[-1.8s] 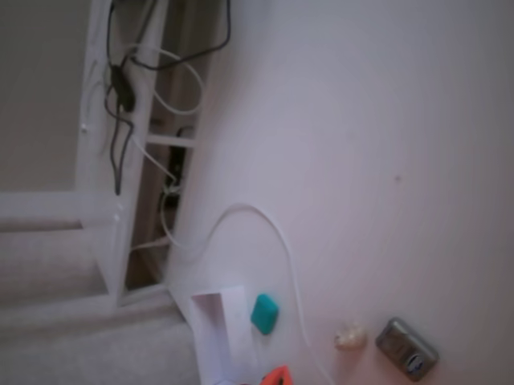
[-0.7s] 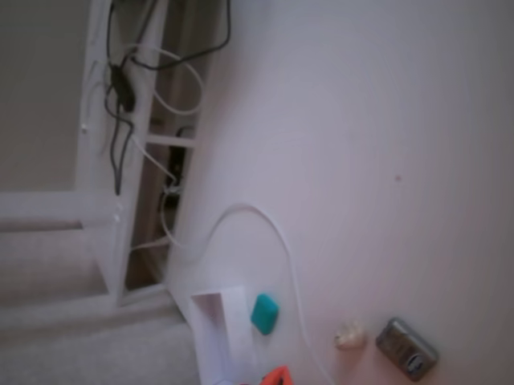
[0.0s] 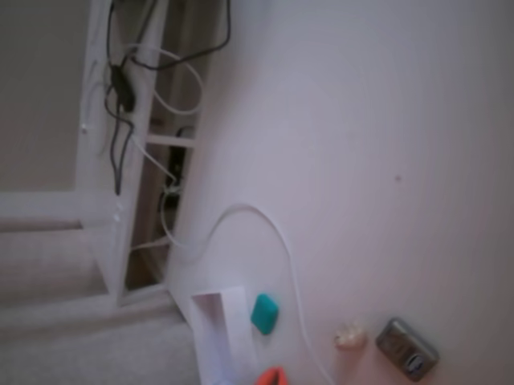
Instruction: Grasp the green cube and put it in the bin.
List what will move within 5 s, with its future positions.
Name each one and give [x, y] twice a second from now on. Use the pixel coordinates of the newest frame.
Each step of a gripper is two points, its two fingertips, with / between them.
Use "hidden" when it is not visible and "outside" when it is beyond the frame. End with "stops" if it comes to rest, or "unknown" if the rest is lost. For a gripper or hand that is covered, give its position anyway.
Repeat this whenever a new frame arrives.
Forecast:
green block: [264, 314] [264, 314] [264, 314] [264, 314] [264, 314] [267, 315] [267, 317] [269, 318] [272, 320] [221, 307] [165, 356]
orange gripper: [278, 368]/[282, 368] outside outside [230, 310]/[261, 332] [243, 300]/[276, 320] [259, 304]/[286, 322] [262, 306]/[287, 322] [262, 309]/[280, 319] [264, 310]/[282, 322] [212, 299]/[235, 305] [155, 352]/[181, 349]

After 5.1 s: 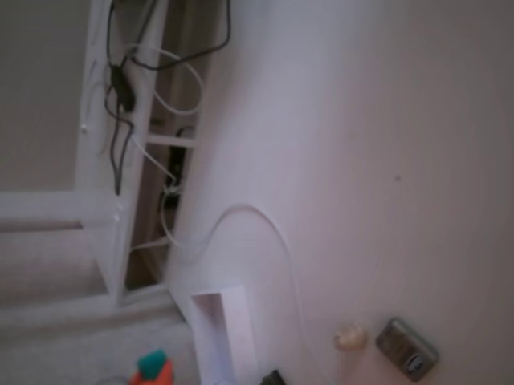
green block: [154, 369] [179, 357] [205, 344] [222, 326] [226, 321] stops
orange gripper: [145, 366]/[170, 361] [170, 353]/[193, 350] [196, 340]/[216, 338] [185, 342]/[220, 335] [146, 356]/[192, 338] [132, 368]/[179, 365] [161, 368]/[177, 383] [211, 360]/[206, 372] [234, 358]/[255, 354] [268, 356]/[271, 355] [269, 356]/[272, 355]

